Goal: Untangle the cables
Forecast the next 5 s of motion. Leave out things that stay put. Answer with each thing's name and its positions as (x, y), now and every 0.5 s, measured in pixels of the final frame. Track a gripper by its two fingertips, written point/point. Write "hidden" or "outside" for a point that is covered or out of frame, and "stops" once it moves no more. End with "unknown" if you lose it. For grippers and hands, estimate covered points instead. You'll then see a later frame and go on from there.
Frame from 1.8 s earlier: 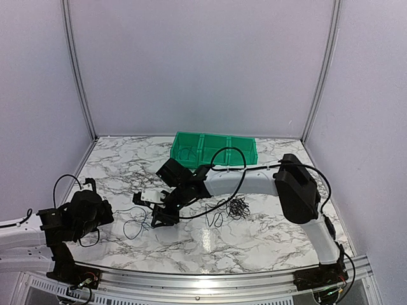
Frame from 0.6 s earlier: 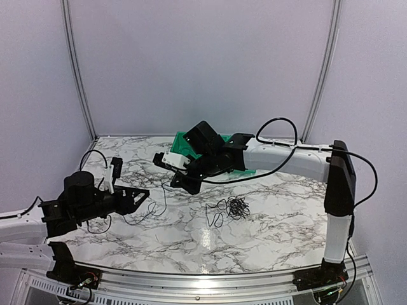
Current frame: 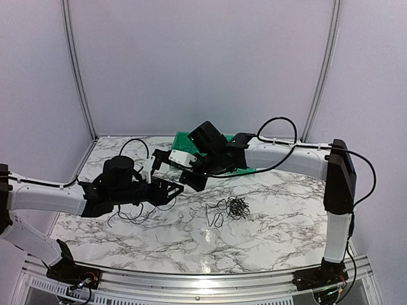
thin blue cable: (149, 210) (153, 203) (156, 196) (154, 187) (161, 161) (180, 94) (178, 108) (183, 130) (187, 141) (186, 125) (183, 101)
robot's left gripper: (176, 186)/(183, 189) (176, 188)/(182, 190) (170, 182)/(170, 182) (159, 173)/(159, 173) (163, 130)/(163, 130) (175, 64)/(175, 64) (180, 80)/(180, 80) (185, 102)/(185, 102) (184, 129)/(184, 129) (185, 94)/(186, 94) (175, 53)/(175, 53)
robot's right gripper: (182, 181)/(182, 181) (185, 173)/(185, 173) (191, 174)/(191, 174) (203, 165)/(204, 163) (238, 161)/(239, 159) (272, 176)/(277, 170) (273, 175)/(278, 169) (272, 178)/(277, 172) stops

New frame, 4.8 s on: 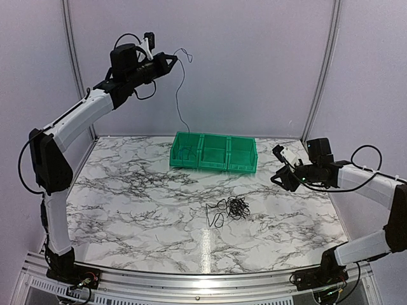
thin blue cable: (182, 98) (184, 105) (186, 113) (186, 131) (186, 148) (186, 150) stops
robot's left gripper: (175, 59)/(175, 59) (182, 69)/(182, 69) (185, 81)/(185, 81) (186, 109)/(186, 109) (184, 135)/(184, 135) (180, 144)/(181, 143) (169, 146)/(188, 144) (151, 138)/(173, 143) (127, 160)/(153, 163) (116, 177)/(143, 178) (125, 155)/(153, 154)
robot's right gripper: (272, 179)/(277, 173) (271, 182)/(276, 176) (272, 183)/(277, 177) (272, 183)/(277, 177) (272, 184)/(277, 178) (272, 184)/(277, 178) (272, 183)/(278, 176) (274, 178)/(280, 171) (274, 179)/(279, 172) (263, 192)/(268, 183) (262, 192)/(267, 183)

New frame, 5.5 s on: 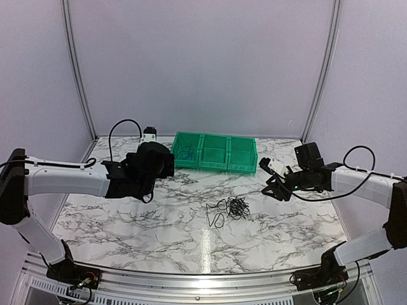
black cable: (219, 212) (219, 212) (219, 212) (220, 210) (222, 205) (224, 200) (223, 198) (225, 166) (242, 143) (261, 141) (242, 156)
black cable: (238, 207) (238, 207) (238, 207) (237, 207) (234, 205) (231, 203) stops
tangled black cable bundle: (237, 208) (237, 208) (237, 208) (236, 207) (233, 206) (230, 204) stops
robot's left gripper: (140, 156)/(168, 157) (148, 157)/(176, 159) (155, 177)/(175, 188) (165, 183)/(178, 192) (174, 189)/(188, 194) (202, 198)/(215, 198) (211, 195)/(216, 195) (217, 197)/(219, 197) (219, 195)/(221, 195) (208, 205)/(214, 205) (184, 170)/(197, 172)
robot's right gripper: (262, 192)/(267, 183) (239, 195)/(241, 186) (219, 202)/(222, 195) (222, 203)/(223, 202) (221, 185)/(221, 185) (223, 185)/(223, 185) (221, 185)/(221, 185) (232, 138)/(232, 138) (256, 107)/(256, 107) (267, 103)/(267, 103) (260, 137)/(260, 137)

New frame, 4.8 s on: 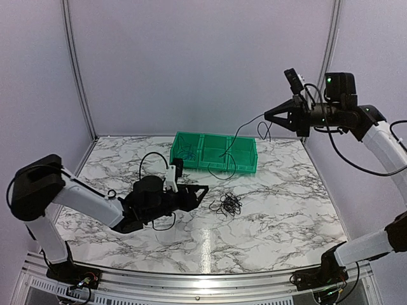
black cable: (238, 145) (249, 181) (249, 175) (245, 183) (242, 182) (241, 181) (239, 181) (234, 173) (228, 154) (223, 134) (219, 140)
robot's left gripper: (198, 187)/(207, 188) (203, 150)/(219, 157) (230, 165)/(237, 168) (236, 169)/(236, 169) (232, 171)/(232, 171) (229, 168)/(229, 168) (228, 169)/(228, 169) (210, 155)/(211, 155) (204, 127)/(204, 127) (212, 114)/(213, 114) (206, 123)/(206, 123)
robot's right gripper: (265, 116)/(265, 116) (257, 148)/(257, 148) (254, 151)/(254, 151) (252, 154)/(253, 151) (256, 161)/(259, 155) (250, 173)/(253, 170) (247, 174)/(247, 173) (254, 175)/(254, 175) (265, 183)/(269, 176) (269, 196)/(274, 188) (270, 196)/(275, 189)

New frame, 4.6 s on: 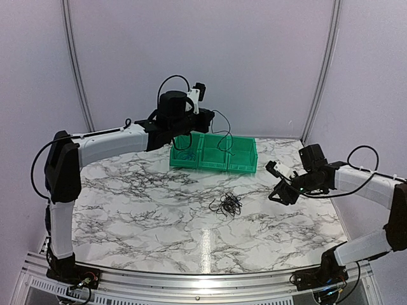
black cable: (223, 133) (219, 141) (214, 149) (212, 153) (212, 153) (212, 153) (212, 153) hidden (212, 153) stops
robot's left gripper: (212, 114)/(212, 114) (206, 126)/(206, 126) (203, 138)/(210, 138) (185, 134)/(208, 139) (162, 181)/(184, 195) (162, 215)/(187, 224) (149, 171)/(176, 175) (142, 123)/(175, 119) (123, 109)/(150, 87) (139, 123)/(171, 114) (121, 83)/(157, 74)
robot's right gripper: (270, 197)/(275, 189) (269, 197)/(275, 189) (269, 197)/(275, 190) (269, 197)/(275, 190) (269, 193)/(274, 185) (262, 197)/(267, 187) (259, 198)/(264, 188) (250, 183)/(254, 175) (249, 186)/(253, 178) (251, 188)/(255, 180) (252, 188)/(256, 180)

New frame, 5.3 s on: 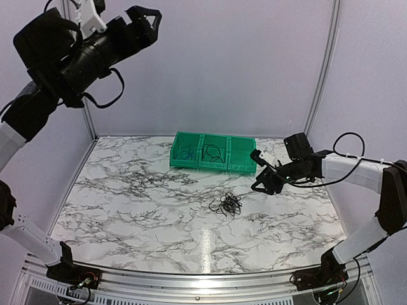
black cable: (229, 204) (229, 204) (229, 204) (229, 204) (228, 203) (227, 190) (223, 195) (219, 200) (220, 195) (227, 160) (242, 131)
tangled black cable bundle: (228, 205) (228, 205) (228, 205) (228, 205) (228, 204) (227, 191) (222, 198) (216, 203) (214, 204) (212, 206) (212, 207)
robot's left gripper: (131, 33)/(163, 17) (186, 148)/(196, 154) (161, 154)/(183, 161) (172, 158)/(193, 165) (175, 159)/(195, 167) (177, 159)/(198, 165) (203, 188)/(221, 196) (205, 184)/(224, 189) (205, 188)/(221, 190) (204, 191)/(218, 192) (202, 193)/(215, 194)
robot's right gripper: (252, 188)/(257, 180) (250, 192)/(255, 185) (242, 194)/(246, 188) (238, 196)/(241, 192) (239, 199)/(239, 199) (239, 176)/(239, 176) (230, 188)/(230, 188) (228, 191)/(228, 191) (229, 184)/(229, 184) (236, 135)/(236, 135) (266, 97)/(266, 97)

